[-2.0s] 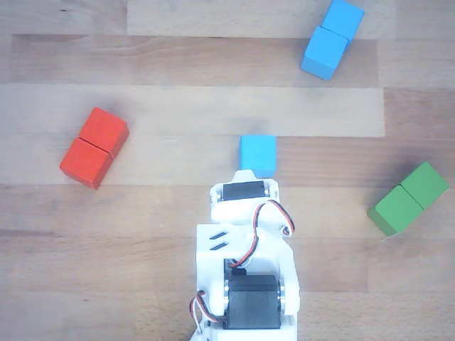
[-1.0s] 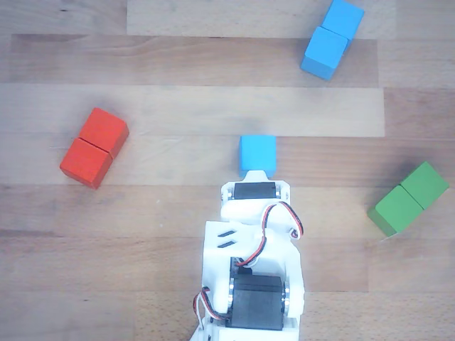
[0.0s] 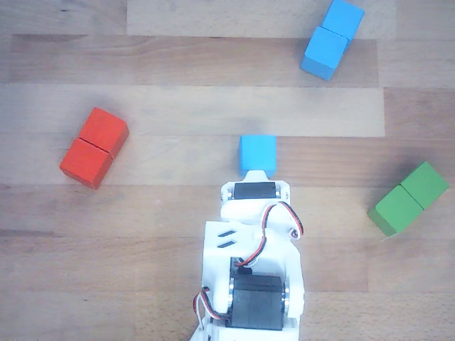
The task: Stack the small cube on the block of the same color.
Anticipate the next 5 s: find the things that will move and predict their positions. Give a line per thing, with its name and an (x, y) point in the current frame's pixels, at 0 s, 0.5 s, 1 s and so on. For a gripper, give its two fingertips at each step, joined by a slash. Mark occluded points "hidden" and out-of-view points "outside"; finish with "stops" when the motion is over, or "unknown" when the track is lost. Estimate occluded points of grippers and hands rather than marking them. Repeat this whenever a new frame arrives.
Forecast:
white robot gripper: (256, 173)/(255, 181) (258, 155)/(257, 164) (261, 127)/(261, 138) (260, 134)/(258, 160) (254, 89)/(254, 164) (251, 93)/(253, 169) (249, 98)/(253, 175) (268, 97)/(266, 175) (261, 121)/(259, 181) (261, 134)/(259, 174) (261, 131)/(259, 168)

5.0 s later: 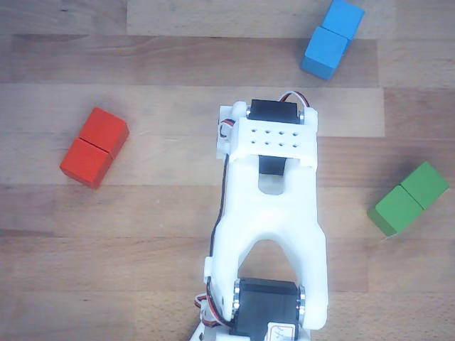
white robot gripper: (261, 131)/(259, 168) (261, 131)/(259, 168) (264, 99)/(262, 136) (269, 67)/(267, 102) (276, 37)/(274, 65) (246, 15)/(246, 58) (238, 9)/(240, 60) (237, 14)/(239, 67) (237, 30)/(239, 69) (238, 27)/(239, 64) (264, 9)/(264, 47)

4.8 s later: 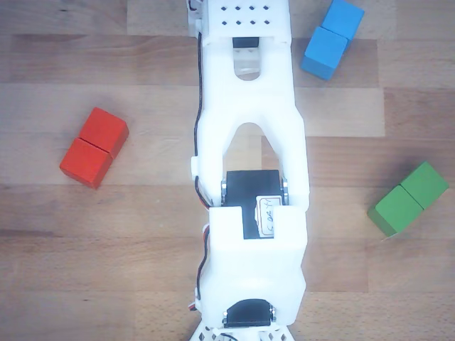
white robot gripper: (239, 11)/(240, 49) (303, 7)/(298, 44) (337, 10)/(329, 47) (341, 11)/(333, 48) (339, 15)/(331, 52) (338, 21)/(330, 57) (327, 20)/(320, 56) (320, 18)/(314, 55) (336, 20)/(329, 56) (336, 18)/(329, 57) (341, 3)/(328, 60)

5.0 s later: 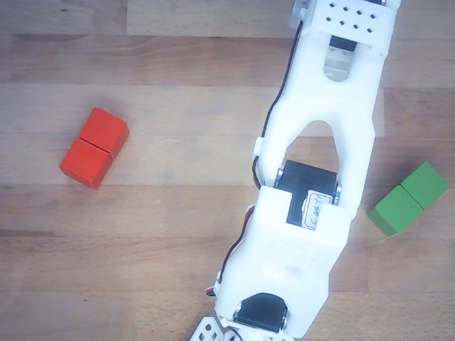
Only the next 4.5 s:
white robot gripper: (341, 3)/(328, 60) (366, 5)/(350, 65) (415, 32)/(391, 85) (429, 64)/(399, 110) (353, 101)/(337, 129) (283, 139)/(280, 155) (253, 169)/(253, 180) stops

